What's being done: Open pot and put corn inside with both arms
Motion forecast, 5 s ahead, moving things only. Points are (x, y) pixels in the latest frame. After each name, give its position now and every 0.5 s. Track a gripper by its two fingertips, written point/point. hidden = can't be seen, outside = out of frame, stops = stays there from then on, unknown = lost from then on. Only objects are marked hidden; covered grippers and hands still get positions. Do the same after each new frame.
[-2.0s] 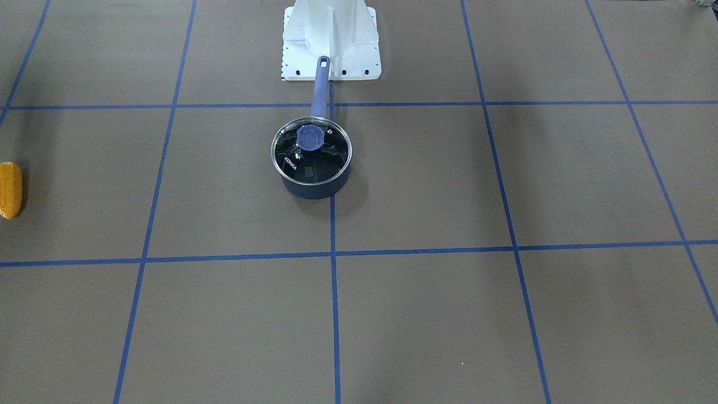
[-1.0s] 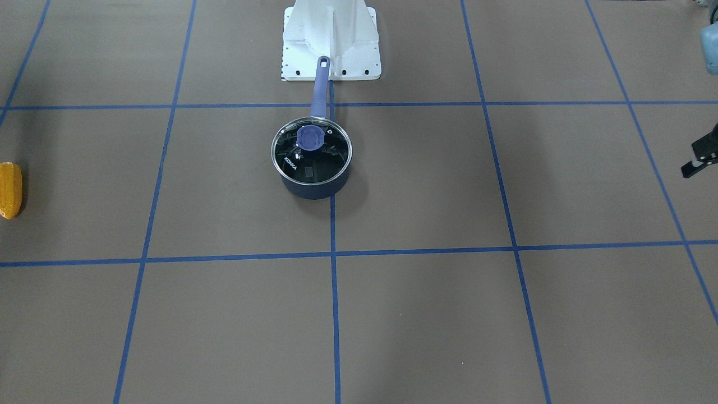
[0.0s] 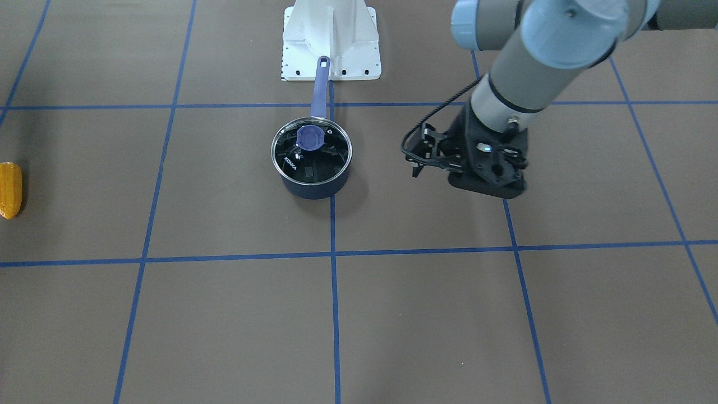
yellow corn cob: (9, 190) (9, 190) (9, 190) (9, 190) (9, 190) (9, 190) (9, 190) (10, 190) (10, 191) (16, 196) (21, 200)
robot's left gripper: (467, 186)/(416, 174) (379, 156)/(332, 142) (352, 142)/(309, 127) (343, 140)/(302, 125) (336, 139)/(296, 125) stops
robot's right gripper: outside outside outside outside outside outside (13, 176)/outside (23, 176)/outside (16, 179)/outside (14, 181)/outside (26, 190)/(6, 197)

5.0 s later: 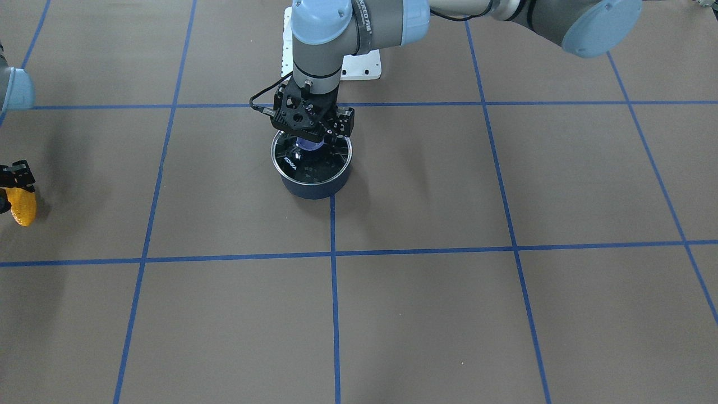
glass lid with blue knob: (312, 150) (312, 151) (311, 151) (310, 151) (326, 159) (354, 173) (415, 191) (480, 209) (529, 217) (548, 204) (565, 192)
yellow corn cob: (20, 200) (23, 203) (23, 204) (23, 204) (66, 201) (138, 195) (205, 177) (273, 157) (317, 147) (320, 153) (323, 159)
robot's left gripper: (332, 142)/(293, 128) (332, 143)/(292, 129) (328, 145)/(290, 132) (321, 144)/(295, 135) (324, 146)/(298, 137) (363, 161)/(336, 152) (446, 191)/(418, 179) (516, 211)/(488, 199) (558, 214)/(530, 202) (582, 196)/(558, 184) (585, 187)/(561, 176)
robot's right gripper: (25, 189)/(5, 197) (29, 193)/(9, 201) (29, 193)/(9, 201) (30, 194)/(9, 202) (40, 196)/(20, 204) (137, 185)/(117, 193) (243, 160)/(225, 168) (305, 136)/(288, 144) (324, 130)/(297, 144) (312, 140)/(273, 159) (276, 166)/(235, 181)

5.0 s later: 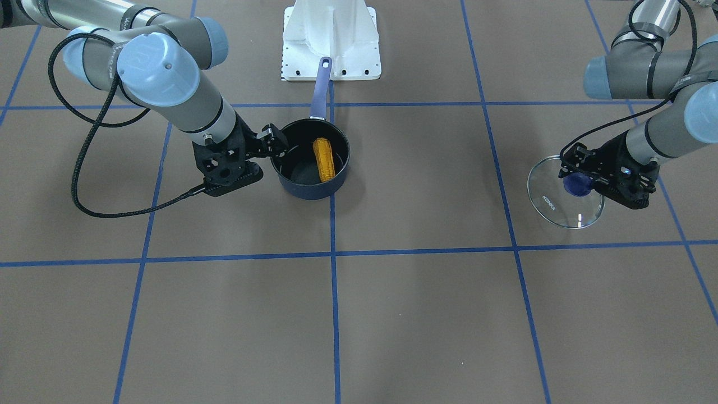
glass lid with blue knob: (565, 192) (556, 191) (546, 190) (547, 192) (543, 198) stops
robot's left gripper: (585, 187)/(562, 176) (576, 186)/(553, 175) (565, 185)/(543, 174) (566, 186)/(543, 175) (579, 187)/(544, 171) (676, 199)/(632, 184) outside/(717, 172) outside stops
robot's right gripper: (279, 165)/(237, 181) (266, 170)/(224, 185) (263, 172)/(221, 186) (262, 174)/(221, 187) (257, 178)/(215, 192) (211, 202)/(166, 214) (116, 248)/(60, 255) outside outside outside outside

